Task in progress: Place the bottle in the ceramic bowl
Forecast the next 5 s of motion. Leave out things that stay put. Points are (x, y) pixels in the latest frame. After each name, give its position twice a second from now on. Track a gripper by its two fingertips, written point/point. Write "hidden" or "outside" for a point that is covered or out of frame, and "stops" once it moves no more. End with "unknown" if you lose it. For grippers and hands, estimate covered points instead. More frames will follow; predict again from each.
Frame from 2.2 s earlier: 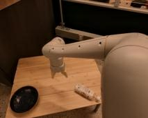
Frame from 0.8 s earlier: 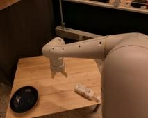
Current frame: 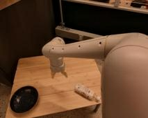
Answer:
robot's right gripper: (52, 77)/(66, 75) (52, 77)/(66, 75) (52, 77)/(66, 75) (52, 77)/(66, 75) (52, 77)/(66, 75) (53, 77)/(67, 75) (59, 78)/(72, 76) (60, 78)/(73, 75) (62, 78)/(74, 73) (68, 77)/(73, 68) (71, 77)/(73, 67)

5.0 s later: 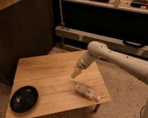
clear plastic bottle with white label: (87, 93) (87, 93) (87, 93) (87, 93) (87, 93) (87, 93) (87, 93) (86, 94) (84, 91) (76, 83) (64, 70)
robot's right gripper: (71, 77)/(73, 67) (66, 85)/(72, 76) (72, 92)/(78, 83) (76, 90)/(82, 80) (77, 93)/(83, 83) (78, 92)/(82, 82) (77, 94)/(82, 84) (77, 95)/(81, 86) (77, 90)/(78, 88) (70, 79)/(71, 77) (59, 68)/(60, 66)

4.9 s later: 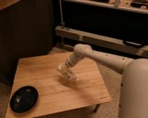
clear plastic bottle with white label: (67, 73) (54, 59) (39, 51) (30, 49) (30, 49) (30, 49) (27, 49) (13, 51) (5, 60) (0, 72) (3, 83)
robot's right gripper: (62, 70)/(63, 69) (47, 58)/(48, 56) (32, 51)/(32, 48) (25, 50)/(24, 48) (25, 50)/(24, 48) (25, 50)/(24, 48) (22, 50)/(21, 47) (5, 51)/(4, 48) outside outside outside

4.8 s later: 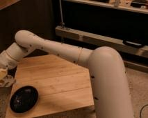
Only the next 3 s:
clear plastic bottle with white label: (1, 81) (5, 86) (12, 91) (13, 93) (14, 96) (15, 98) (17, 99)
robot's right gripper: outside outside (0, 92)/outside (1, 95)/(1, 92) (2, 97)/(2, 95) (5, 101)/(4, 98) (7, 100)/(6, 97)

